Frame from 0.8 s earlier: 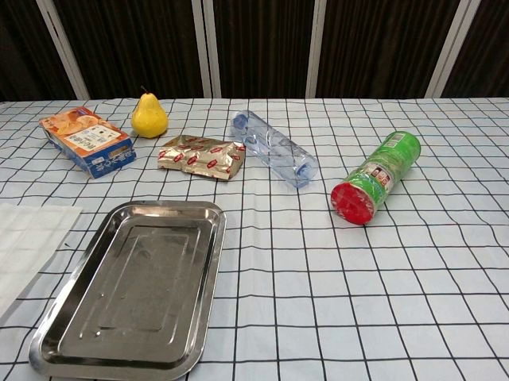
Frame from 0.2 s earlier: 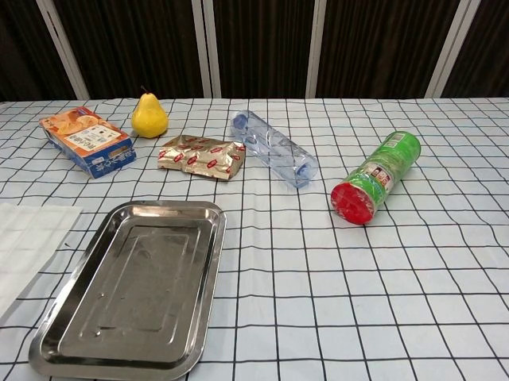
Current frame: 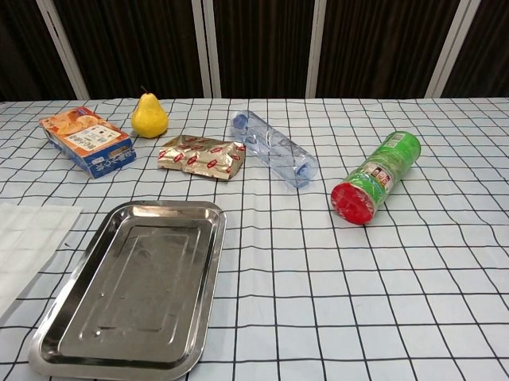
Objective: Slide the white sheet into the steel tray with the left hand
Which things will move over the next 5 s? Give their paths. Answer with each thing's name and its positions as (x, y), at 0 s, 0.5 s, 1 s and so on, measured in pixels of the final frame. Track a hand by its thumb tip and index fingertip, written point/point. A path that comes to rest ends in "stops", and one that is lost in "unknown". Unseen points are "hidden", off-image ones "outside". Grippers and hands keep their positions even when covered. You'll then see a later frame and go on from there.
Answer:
white paper sheet: (6, 256) (6, 256) (7, 255) (13, 249) (30, 184) (133, 203) (150, 258) (149, 281) (145, 283) (141, 285) (141, 286)
left robot hand: outside outside outside outside outside (100, 198)/(102, 193) (77, 273)/(81, 268) (74, 310)/(79, 305) (70, 321)/(92, 303) (14, 331)/(99, 267) (0, 337)/(97, 273)

